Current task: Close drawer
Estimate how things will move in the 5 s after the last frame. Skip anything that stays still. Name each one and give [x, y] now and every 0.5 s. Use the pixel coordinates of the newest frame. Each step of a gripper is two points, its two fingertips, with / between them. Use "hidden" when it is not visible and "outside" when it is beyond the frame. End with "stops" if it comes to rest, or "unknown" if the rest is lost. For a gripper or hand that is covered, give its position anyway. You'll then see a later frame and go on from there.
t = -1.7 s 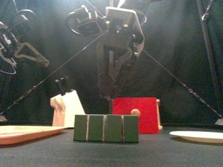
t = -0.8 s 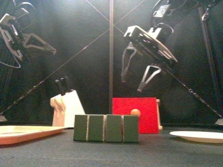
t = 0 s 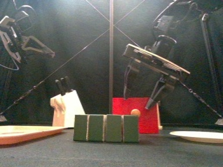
red wooden drawer with knob: [135, 115] [135, 115] [135, 115] [135, 115] [135, 115] [136, 113] [139, 110] [140, 109] [139, 110] [140, 110] [145, 111]
robot's left gripper: [50, 52]/[50, 51] [49, 53]/[49, 52] [49, 54]/[49, 52] [49, 54]/[49, 53] [49, 56]/[48, 54] [48, 56]/[48, 55] [48, 57]/[48, 55] [48, 58]/[48, 56] [48, 59]/[48, 57] stops
robot's right gripper: [127, 89]/[149, 99] [128, 99]/[150, 108] [127, 105]/[150, 113] [127, 108]/[149, 116] [131, 110]/[145, 114] [132, 106]/[145, 110] [138, 101]/[151, 106] [135, 100]/[148, 104] [133, 100]/[145, 105] [135, 99]/[147, 104] [141, 99]/[152, 103]

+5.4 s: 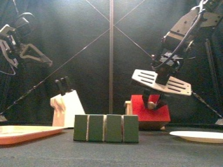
red wooden drawer with knob: [149, 112] [149, 111] [152, 116] [152, 114] [154, 114] [153, 113] [154, 112] [153, 112] [149, 112] [146, 112] [144, 114]
robot's right gripper: [145, 100]/[156, 104] [145, 94]/[155, 97] [148, 108]/[159, 111] [148, 116]/[161, 121] [153, 115]/[164, 120] [152, 108]/[163, 111] [153, 106]/[163, 109] [152, 106]/[163, 109] [148, 106]/[157, 109] [143, 106]/[151, 109] [140, 111]/[149, 114]

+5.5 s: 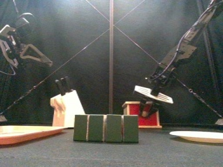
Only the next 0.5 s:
robot's right gripper: [139, 109]/[148, 113] [135, 99]/[146, 104]

